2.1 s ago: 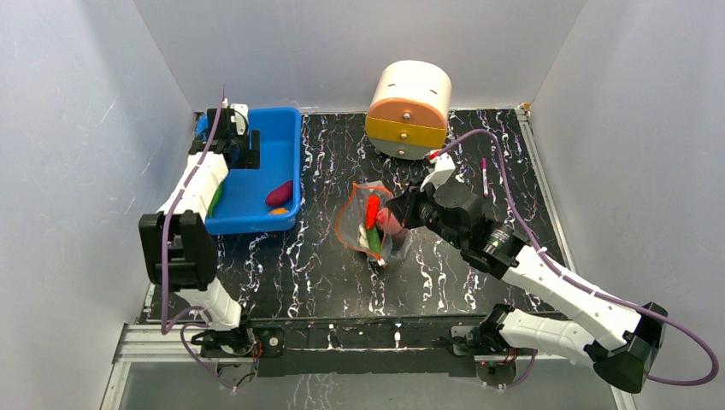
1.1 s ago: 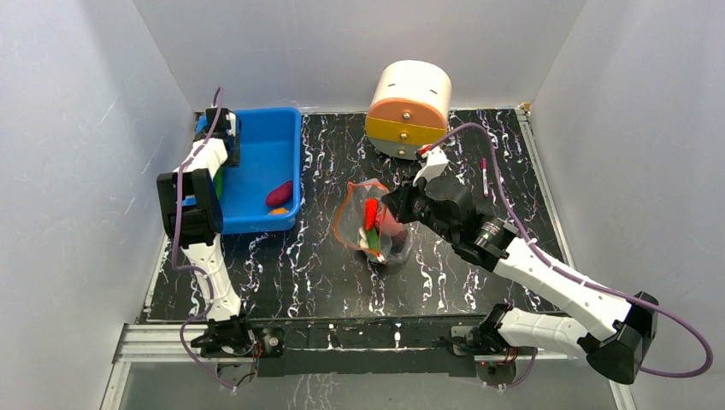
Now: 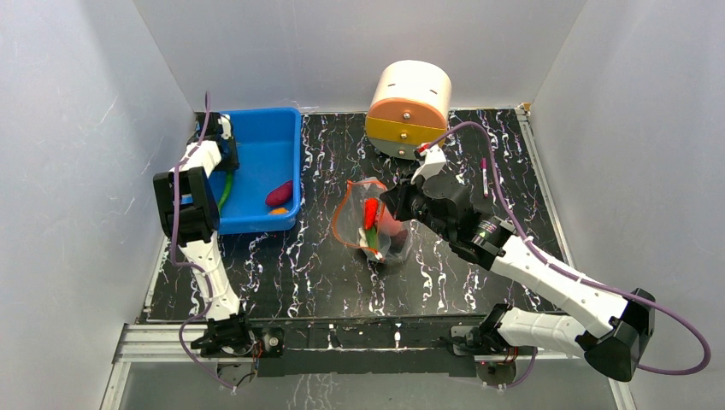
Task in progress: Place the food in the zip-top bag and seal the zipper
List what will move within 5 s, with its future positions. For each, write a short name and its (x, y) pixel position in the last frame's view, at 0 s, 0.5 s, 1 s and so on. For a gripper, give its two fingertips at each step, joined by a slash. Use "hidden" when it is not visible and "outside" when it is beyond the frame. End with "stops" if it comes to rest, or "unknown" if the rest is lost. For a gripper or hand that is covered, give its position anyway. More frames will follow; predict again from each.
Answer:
long green chili pepper: (228, 180) (232, 177) (235, 176) (243, 167) (263, 150) (306, 153) (327, 161) (343, 181) (344, 195) (345, 212) (348, 217)
clear zip-top bag with orange zipper: (373, 221) (373, 221) (372, 221) (371, 223) (368, 223) (362, 220) (358, 217) (357, 217) (358, 219) stops
pink peach: (389, 222) (389, 222) (389, 222) (388, 223) (386, 225) (381, 225) (375, 223) (375, 224) stops
red-orange carrot: (370, 214) (370, 214) (371, 214) (371, 214) (367, 215) (364, 214) (359, 210) (358, 212) (357, 215) stops
short green vegetable: (373, 238) (373, 238) (373, 238) (372, 240) (369, 241) (363, 240) (357, 237) (356, 238) (357, 242) (359, 252) (359, 250)
white mushroom: (364, 238) (364, 238) (364, 238) (363, 239) (360, 240) (354, 238) (348, 236) (349, 240) (351, 241) hidden hidden
robot's left gripper: (230, 170)/(235, 169) (237, 169)/(246, 167) (242, 164)/(245, 164) (244, 145)/(247, 145) (267, 119)/(269, 119) (310, 123)/(311, 123) (344, 139)/(345, 140) (348, 151)/(349, 152) (348, 175)/(349, 177) (350, 188)/(351, 190) (348, 201)/(352, 205)
robot's right gripper: (382, 194)/(382, 194) (382, 194)/(382, 194) (384, 193)/(384, 193) (379, 197)/(379, 197) (373, 197)/(373, 197) (370, 189)/(370, 189) (368, 184)/(368, 184) (367, 184)/(367, 184) (368, 178)/(368, 178) stops

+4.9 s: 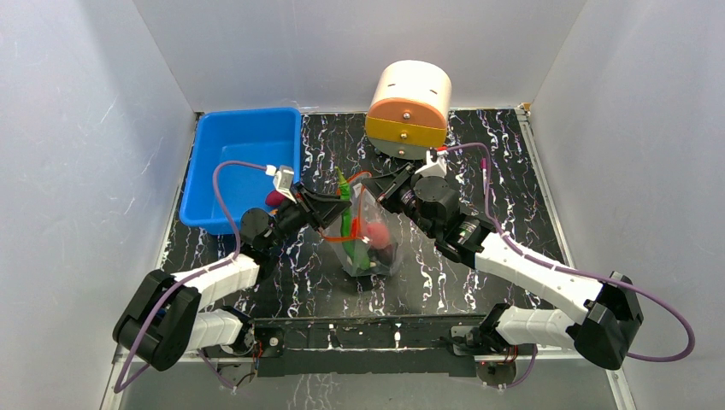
long green chili pepper: (347, 219) (351, 211) (342, 214) (343, 209) (346, 210) (350, 211) (347, 206) (352, 208) (357, 209) (362, 209) (370, 216)
clear zip-top bag with orange zipper: (362, 227) (359, 207) (359, 222) (360, 221) (361, 220) (364, 221) (365, 223) (365, 225) (367, 224) (369, 222) (374, 221)
pink peach: (376, 234) (373, 211) (374, 228) (376, 225) (375, 223) (377, 225) stops
red-orange carrot: (357, 228) (358, 193) (358, 217) (359, 215) (357, 213) (358, 214) (358, 216) (357, 218) (357, 220) (360, 222) (364, 223)
short green vegetable: (360, 256) (356, 228) (355, 248) (357, 247) (362, 246) (365, 247) (362, 249) (363, 251) (365, 251) (367, 249) (368, 246)
robot's left gripper: (348, 199)/(351, 201) (347, 200)/(352, 205) (350, 196)/(353, 199) (344, 179)/(347, 181) (345, 186)/(347, 186) (343, 182)/(345, 182) (342, 181)/(345, 181) (350, 183)/(353, 183) (353, 177)/(356, 177) (366, 189)/(369, 190) (356, 196)/(369, 200)
robot's right gripper: (364, 180)/(364, 180) (364, 180)/(364, 180) (362, 181)/(362, 181) (362, 182)/(362, 182) (362, 183)/(362, 183) (361, 182)/(361, 182) (373, 195)/(378, 197) (369, 216)/(374, 217) (377, 215)/(377, 215) (381, 210)/(381, 210) (388, 204)/(388, 204)

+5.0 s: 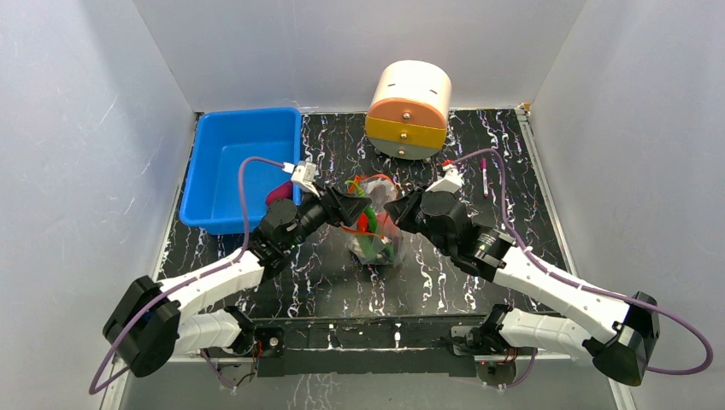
long green chili pepper: (370, 216) (372, 216) (375, 216) (379, 215) (383, 215) (388, 214) (390, 215) stops
clear zip-top bag with orange zipper: (374, 221) (376, 221) (378, 220) (379, 219) (380, 217) (382, 216) (383, 215) (384, 215) stops
red-orange carrot: (364, 223) (366, 222) (368, 220) (371, 219) (373, 217) (376, 216) (380, 216) (385, 217) (386, 216) (387, 211) (392, 213)
white mushroom: (357, 245) (359, 243) (362, 243) (364, 244) (367, 245) (370, 246) (370, 244) (370, 240) stops
robot's left gripper: (356, 196)/(370, 199) (342, 198)/(357, 203) (342, 202)/(352, 205) (353, 202)/(353, 202) (360, 194)/(360, 194) (366, 196)/(366, 196) (375, 191)/(375, 191) (379, 189)/(379, 189) (380, 186)/(380, 186) (381, 184)/(381, 184) (350, 167)/(361, 179)
robot's right gripper: (387, 204)/(387, 204) (390, 202)/(390, 202) (390, 203)/(390, 203) (391, 203)/(391, 203) (393, 201)/(393, 201) (389, 206)/(389, 206) (388, 217)/(397, 216) (382, 236)/(395, 232) (380, 234)/(394, 231) (383, 240)/(384, 239) (380, 224)/(380, 224)

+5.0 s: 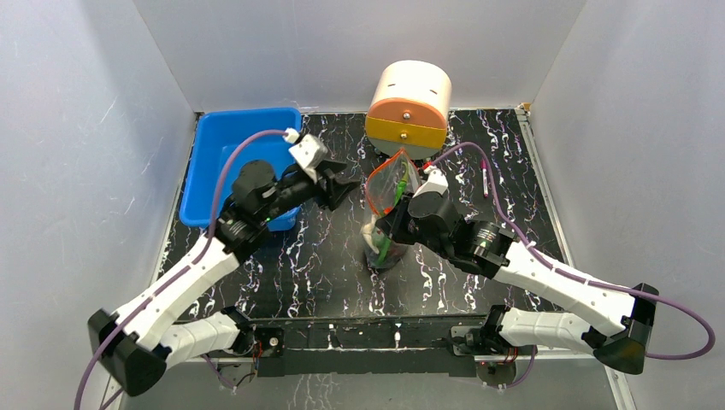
long green chili pepper: (393, 217) (373, 232) (373, 232) (377, 234) (375, 244) (370, 259) stops
clear zip-top bag with orange zipper: (389, 211) (382, 216) (383, 214) (384, 216) (382, 223) (382, 231) (381, 232) (380, 233) (378, 239) stops
pink peach: hidden (384, 242) (385, 240) (390, 242) (388, 250) (386, 259) (386, 259) (386, 261) (385, 265) stops
short green vegetable: (382, 242) (365, 236) (366, 232) (370, 233) (369, 241) (367, 253) (367, 254) (366, 255) stops
white mushroom: (370, 236) (355, 238) (357, 236) (360, 235) (359, 243) (358, 251) (358, 253) (357, 254) (356, 255) stops
robot's left gripper: (348, 166)/(360, 180) (356, 210)/(361, 226) (367, 210)/(370, 219) (369, 215)/(369, 215) (368, 227)/(368, 227) (366, 234)/(366, 234) (366, 236)/(366, 236) (365, 238)/(365, 238) (364, 241)/(364, 241) (358, 233)/(359, 247) (359, 235)/(360, 244)
robot's right gripper: (379, 223)/(380, 223) (368, 201)/(369, 202) (366, 202)/(366, 203) (370, 201)/(377, 205) (377, 220)/(387, 207) (364, 244)/(364, 226) (361, 241)/(360, 223) (360, 236)/(359, 224) (359, 232)/(359, 232) stops

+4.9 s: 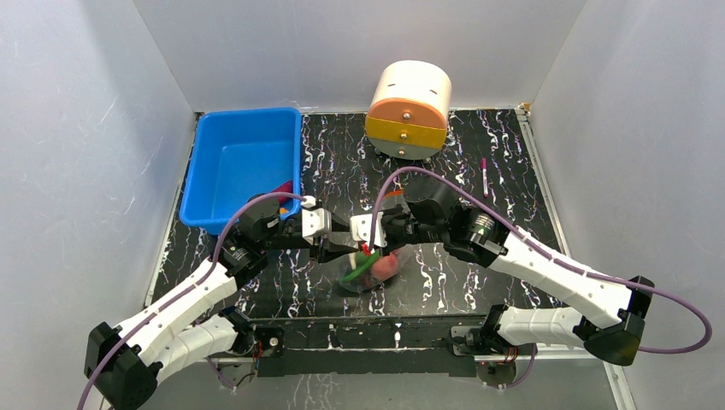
white mushroom: (353, 259) (353, 257) (353, 255) (353, 255) (355, 248) (355, 246) stops
robot's left gripper: (358, 232)/(359, 248) (360, 238)/(360, 238) (360, 237)/(360, 237) (359, 238)/(359, 238) (358, 236)/(358, 236) (358, 228)/(360, 241) (363, 229)/(364, 231) (360, 227)/(360, 227) (354, 223)/(354, 223) (349, 221)/(349, 221) (345, 221)/(345, 221)
robot's right gripper: (359, 230)/(359, 230) (358, 231)/(358, 230) (357, 233)/(357, 228) (358, 229)/(358, 229) (371, 225)/(371, 225) (376, 224)/(376, 223) (373, 226)/(373, 226) (375, 223)/(375, 223) (385, 217)/(385, 217) (400, 217)/(400, 217) (411, 216)/(412, 216)

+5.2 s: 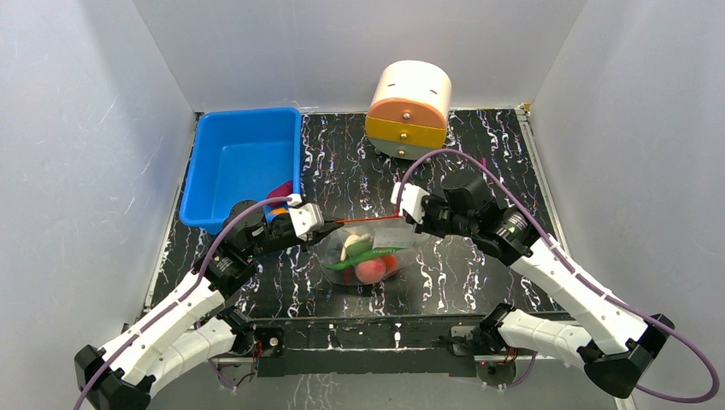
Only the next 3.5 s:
long green chili pepper: (362, 257) (361, 257) (368, 255) (387, 257) (387, 250) (380, 235) (376, 225) (376, 225)
clear zip-top bag with orange zipper: (372, 249) (372, 249) (377, 249) (393, 249) (392, 241) (384, 226) (383, 217) (382, 217)
pink peach: (370, 270) (368, 270) (374, 269) (395, 271) (397, 263) (392, 246) (392, 231) (393, 231)
red-orange carrot: (386, 259) (384, 260) (391, 261) (415, 262) (417, 256) (411, 245) (411, 232) (409, 230)
short green vegetable: (359, 247) (357, 247) (362, 246) (377, 248) (379, 245) (374, 235) (373, 228) (373, 228)
white mushroom: (350, 242) (349, 242) (355, 240) (374, 240) (375, 240) (370, 235) (368, 227) (368, 227)
robot's left gripper: (344, 221)/(344, 221) (340, 221)/(340, 221) (338, 220)/(338, 220) (345, 227)/(345, 227) (351, 220)/(352, 221) (326, 189)/(353, 205) (310, 178)/(342, 187) (303, 175)/(335, 182)
robot's right gripper: (414, 216)/(414, 216) (425, 215)/(425, 214) (441, 213)/(441, 213) (457, 216)/(457, 216) (434, 200)/(434, 200) (419, 184)/(429, 174) (408, 185)/(441, 166) (410, 191)/(442, 188)

